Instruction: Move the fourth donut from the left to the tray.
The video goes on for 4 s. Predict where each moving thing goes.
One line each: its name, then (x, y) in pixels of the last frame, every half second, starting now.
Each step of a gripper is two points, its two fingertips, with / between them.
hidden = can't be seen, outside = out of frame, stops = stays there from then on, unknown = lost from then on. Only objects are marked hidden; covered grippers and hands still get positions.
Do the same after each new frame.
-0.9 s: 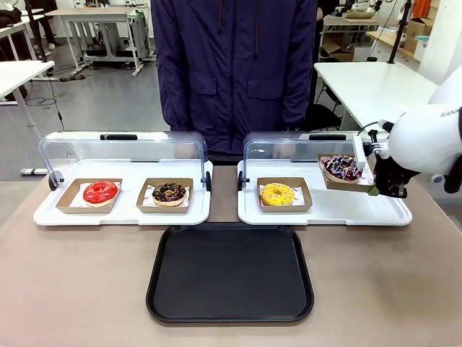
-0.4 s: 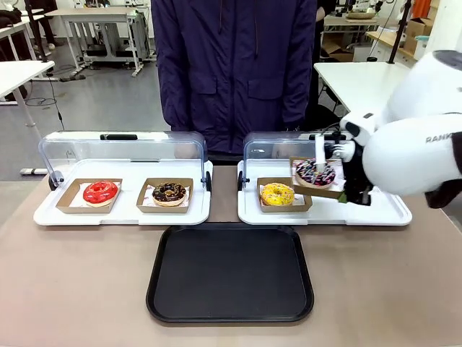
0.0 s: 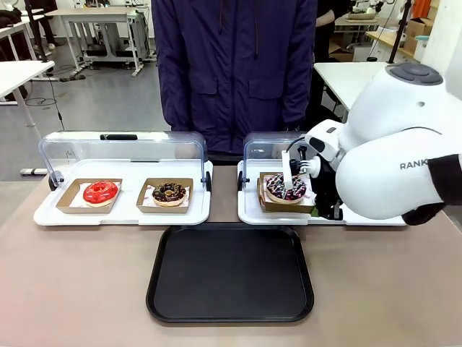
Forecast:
chocolate drizzle donut in cardboard box: (287, 192) (287, 192) (251, 210) (231, 233) (224, 252) (223, 256) stops
robot's right gripper: (314, 214)/(314, 215) (313, 214)/(313, 215) (279, 232)/(279, 233) (257, 259)/(257, 260) (251, 277)/(251, 278) (251, 275)/(251, 290) (249, 264)/(250, 290) (251, 244)/(248, 281) (254, 242)/(251, 284)

